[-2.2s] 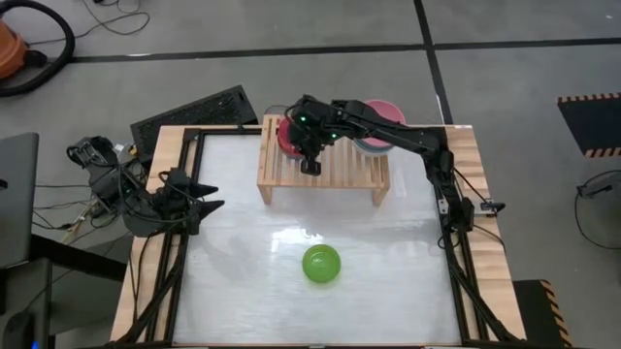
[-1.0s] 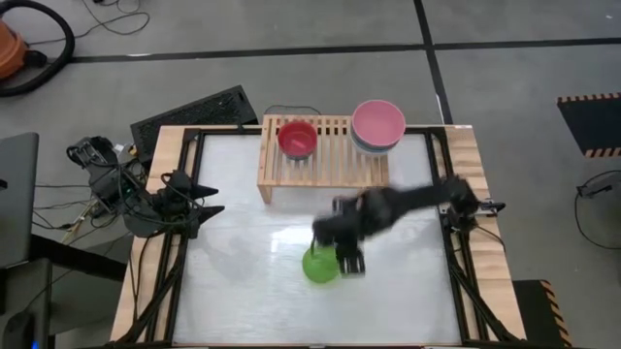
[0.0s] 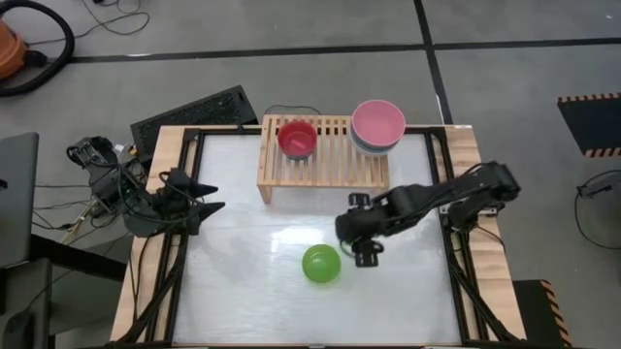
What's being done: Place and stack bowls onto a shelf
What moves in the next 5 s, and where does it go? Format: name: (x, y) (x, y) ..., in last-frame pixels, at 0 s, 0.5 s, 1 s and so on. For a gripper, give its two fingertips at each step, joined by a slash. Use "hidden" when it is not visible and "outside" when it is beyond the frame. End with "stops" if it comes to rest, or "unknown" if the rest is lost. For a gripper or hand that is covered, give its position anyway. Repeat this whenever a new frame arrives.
green bowl: (321, 264) (321, 264) (321, 263) (322, 258) (324, 244) (310, 210) (304, 176) (298, 142) (297, 131) (300, 135) (301, 137)
robot's left gripper: (219, 190)/(224, 204) (217, 185)/(224, 198) (216, 186)/(223, 199) (216, 186)/(223, 199) (216, 183)/(223, 196) (215, 181)/(222, 194) (214, 178)/(223, 190) (214, 178)/(222, 190) (214, 177)/(222, 189) (213, 176)/(222, 188) (212, 172)/(221, 183)
robot's right gripper: (346, 245)/(345, 229) (342, 260)/(337, 245) (343, 275)/(334, 264) (336, 268)/(332, 263) (334, 266)/(334, 265) (313, 221)/(312, 221) (292, 140)/(292, 140) (293, 147)/(293, 146) (297, 148)/(297, 147) (296, 150)/(296, 138) (302, 127)/(304, 115)

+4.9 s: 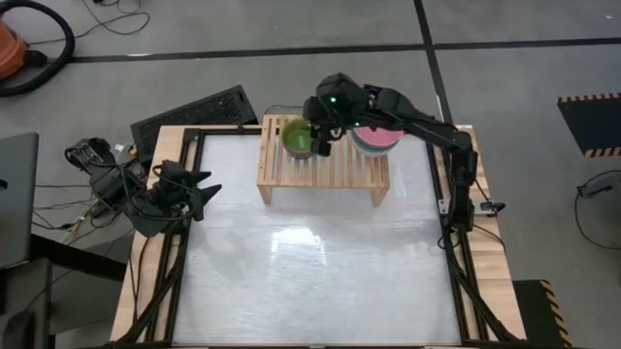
robot's left gripper: (212, 174)/(221, 186) (214, 166)/(220, 175) (212, 162)/(219, 172) (193, 144)/(196, 155) (197, 156)/(200, 166) (233, 211)/(226, 222) (237, 213)/(232, 225) (237, 227)/(230, 241) (229, 242)/(217, 258) (227, 255)/(213, 270) (232, 245)/(221, 263)
robot's right gripper: (301, 128)/(304, 115) (361, 107)/(363, 98) (451, 129)/(451, 120) (441, 154)/(440, 147) (435, 172)/(434, 166) (425, 188)/(422, 182) (394, 209)/(391, 203) (390, 219)/(387, 213) stops

